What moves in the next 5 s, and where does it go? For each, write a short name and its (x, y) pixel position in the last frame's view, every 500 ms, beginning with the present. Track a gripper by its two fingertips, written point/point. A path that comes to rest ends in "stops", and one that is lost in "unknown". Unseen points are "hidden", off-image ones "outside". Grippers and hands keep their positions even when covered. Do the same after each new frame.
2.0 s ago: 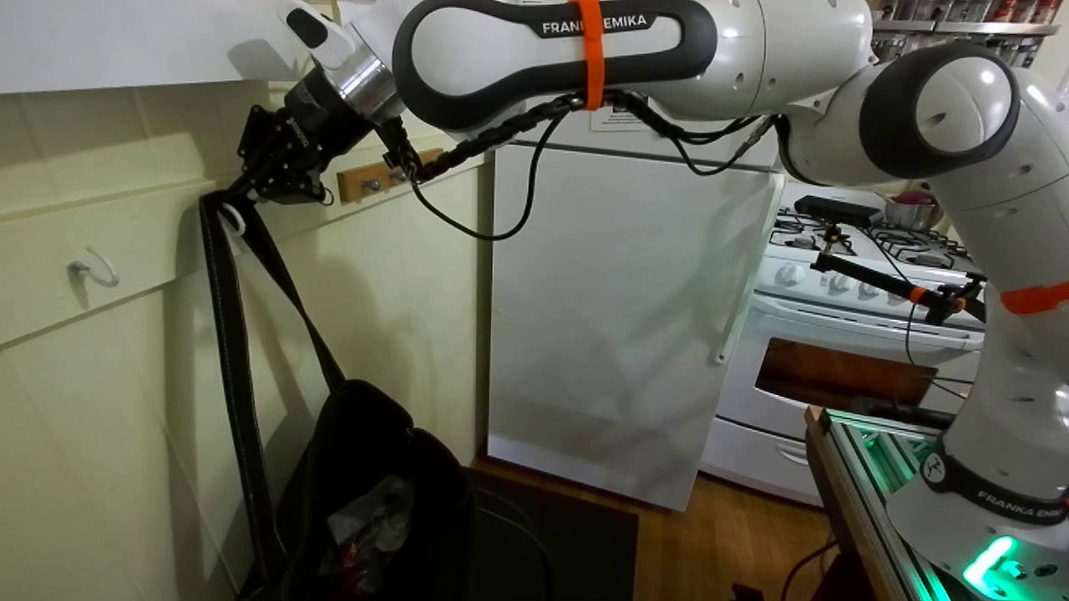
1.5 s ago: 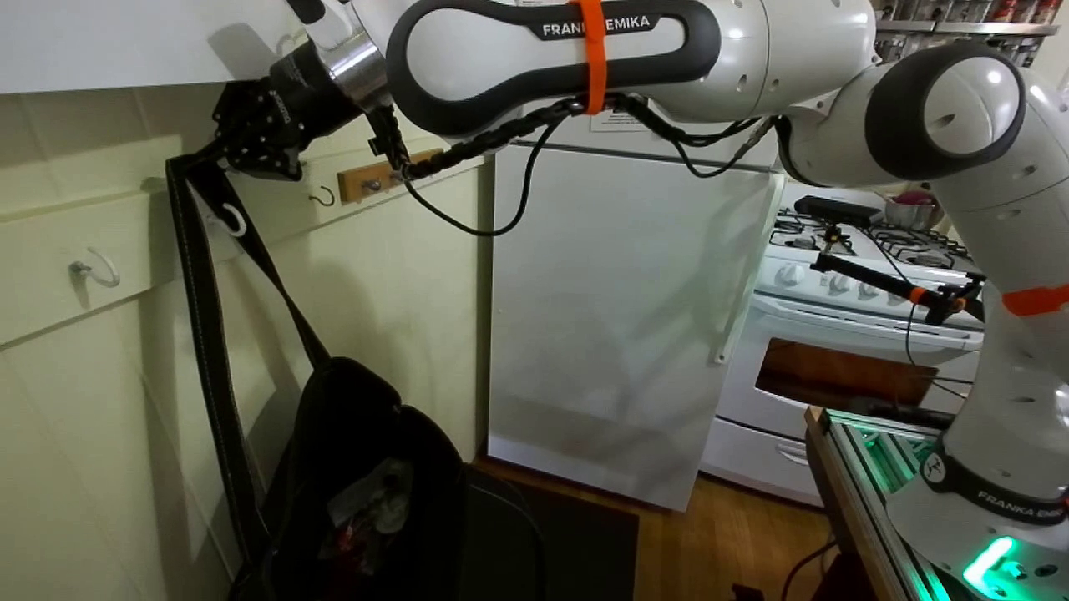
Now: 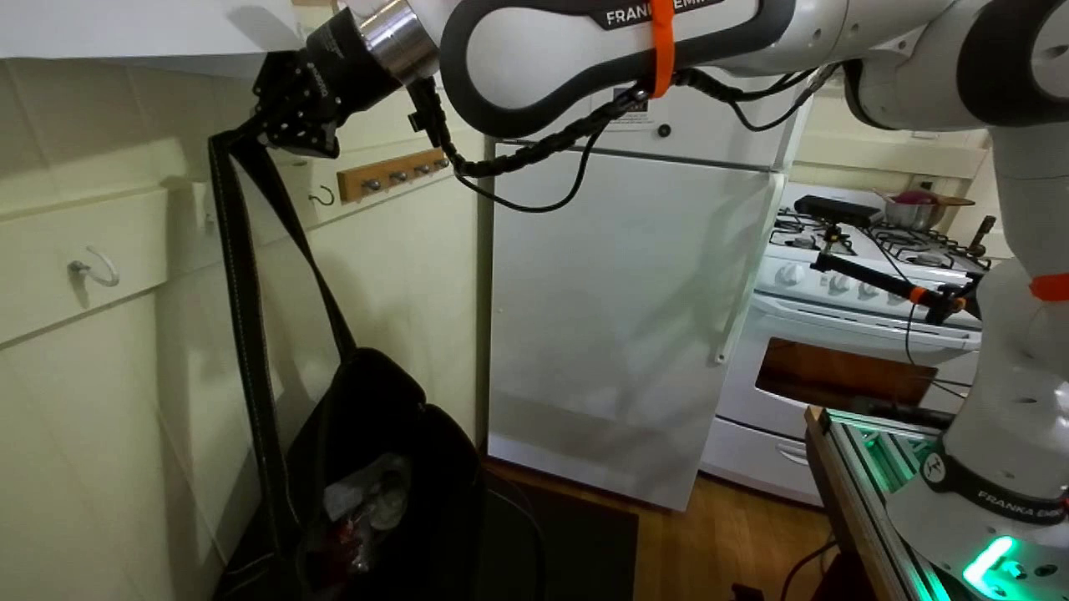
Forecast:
black shoulder bag: (351, 444) (363, 448) (346, 452) (310, 458) (301, 461) (293, 464) (284, 469) (273, 474) (267, 477) stops
gripper: (240, 143)/(242, 149) (259, 149)/(261, 154) (229, 158)/(231, 164) (209, 159)/(212, 165) (194, 177)/(197, 184) (168, 184)/(171, 190) (151, 197)/(155, 203) (137, 211)/(140, 217) (129, 224)/(133, 230) (127, 235)/(130, 241) (113, 235)/(117, 241)

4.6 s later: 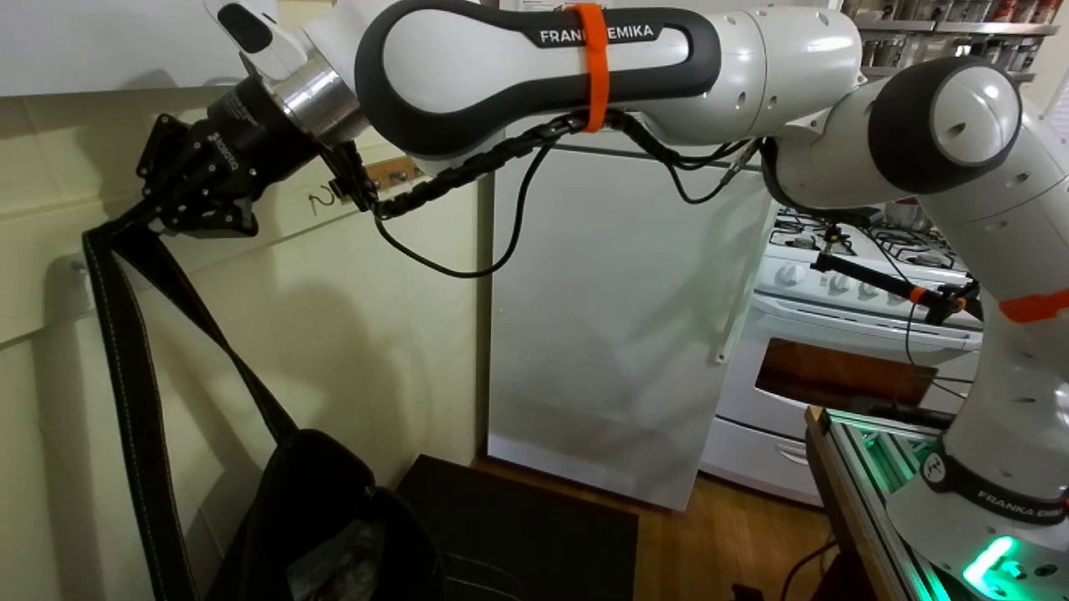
gripper: (126, 236)/(129, 242) (111, 236)/(114, 242) (106, 238)/(110, 244) (104, 241)/(108, 246) (89, 212)/(117, 253) (74, 168)/(126, 247) (82, 196)/(142, 269) (90, 193)/(142, 261) (110, 224)/(145, 283) (176, 223)/(195, 272) (258, 243)/(275, 286)

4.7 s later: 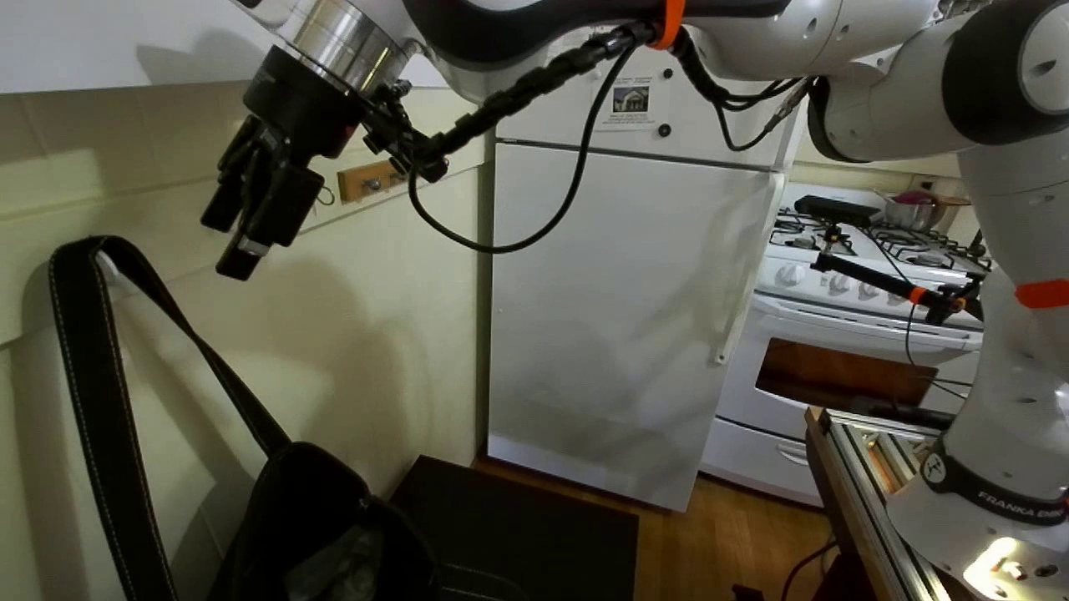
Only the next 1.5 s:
gripper: (214, 229)/(231, 275) (298, 257)/(314, 298) (374, 283)/(391, 321) (413, 290)/(433, 328)

